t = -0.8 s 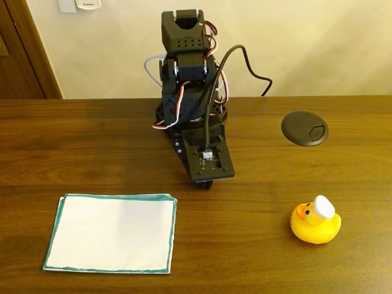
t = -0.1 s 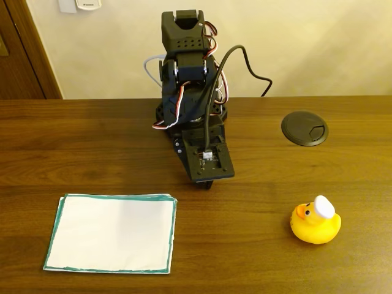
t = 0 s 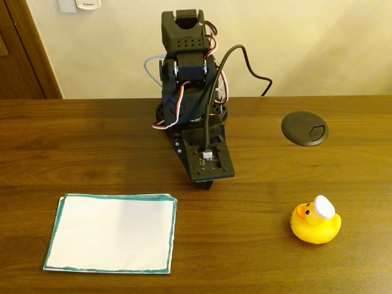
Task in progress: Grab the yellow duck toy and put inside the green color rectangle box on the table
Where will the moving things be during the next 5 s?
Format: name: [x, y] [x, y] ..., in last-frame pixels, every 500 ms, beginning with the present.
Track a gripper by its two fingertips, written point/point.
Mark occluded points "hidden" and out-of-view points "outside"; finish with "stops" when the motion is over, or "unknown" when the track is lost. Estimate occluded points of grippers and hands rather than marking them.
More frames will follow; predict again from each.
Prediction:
yellow rubber duck with white hat: [316, 221] [316, 221] [316, 221] [316, 221] [316, 221] [316, 221] [316, 221] [316, 221] [314, 216] [269, 216] [171, 223]
gripper: [200, 185]/[200, 185] [201, 189]/[201, 189] [203, 181]/[189, 182] [254, 186]/[233, 194] [273, 195]/[253, 205] [274, 194]/[255, 205] [272, 192]/[250, 203] [315, 198]/[290, 219] [340, 203]/[329, 214] [283, 209]/[278, 212] [171, 222]/[165, 222]

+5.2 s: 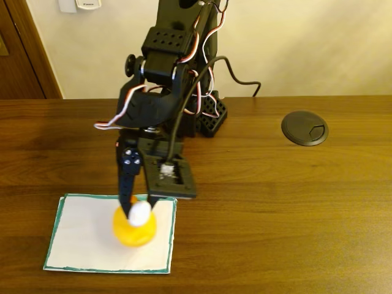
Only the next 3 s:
yellow rubber duck with white hat: [135, 223] [115, 220] [113, 212] stops
gripper: [142, 222]/[136, 221] [119, 221]/[114, 220] [121, 216]/[83, 209] [211, 216]/[203, 217] [194, 206]/[194, 206] [189, 197]/[189, 197] [190, 193]/[189, 193]

